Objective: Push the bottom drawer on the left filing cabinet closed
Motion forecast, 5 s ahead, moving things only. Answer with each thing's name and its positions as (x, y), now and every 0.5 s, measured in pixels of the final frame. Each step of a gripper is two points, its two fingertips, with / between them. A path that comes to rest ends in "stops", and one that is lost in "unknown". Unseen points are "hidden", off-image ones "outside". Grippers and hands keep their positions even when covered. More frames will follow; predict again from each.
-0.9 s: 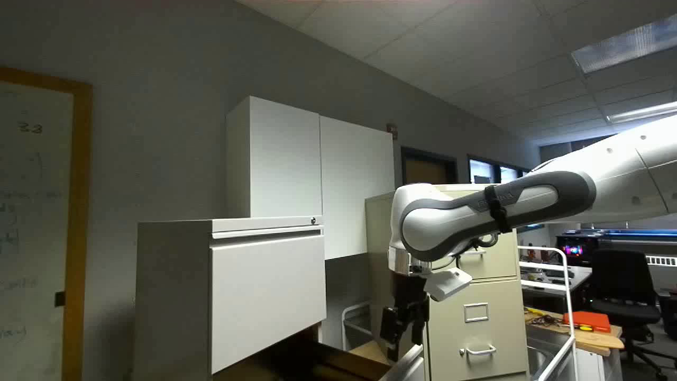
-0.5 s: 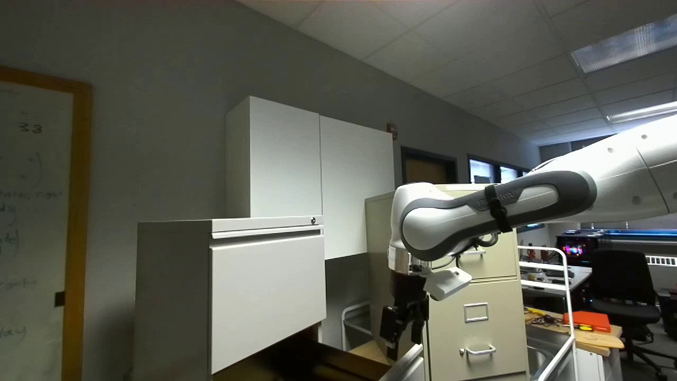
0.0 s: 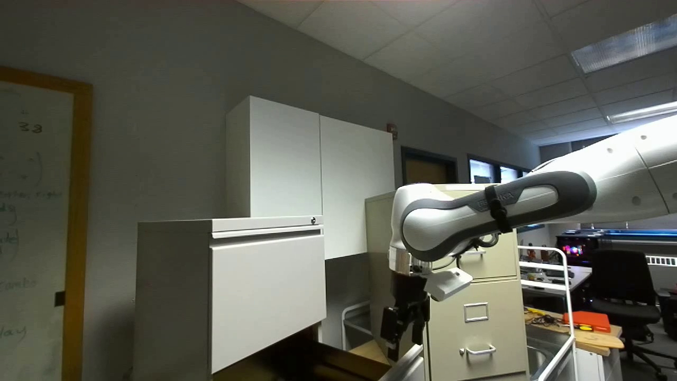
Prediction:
light grey filing cabinet drawer: (330, 370) (330, 370) (330, 370) (327, 370) (319, 369) (309, 367) (301, 365) (295, 364) (290, 364) stops
gripper: (416, 343)/(394, 357) (438, 351)/(415, 363) outside outside (401, 366)/(401, 366) (374, 356)/(374, 356) (353, 350)/(353, 349) (337, 344)/(337, 344) (320, 338)/(320, 338) (305, 306)/(304, 306) (309, 300)/(308, 300)

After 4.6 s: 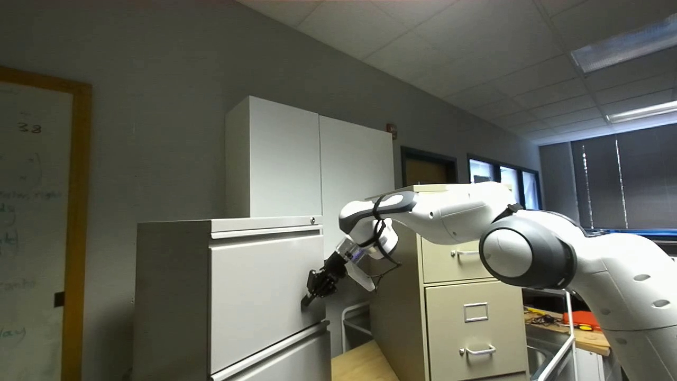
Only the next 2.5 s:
gripper: (305, 304)/(304, 304) (313, 301)/(313, 301) (344, 334)/(343, 334) (328, 354)/(328, 354) (302, 358)/(302, 358) (297, 353)/(296, 353)

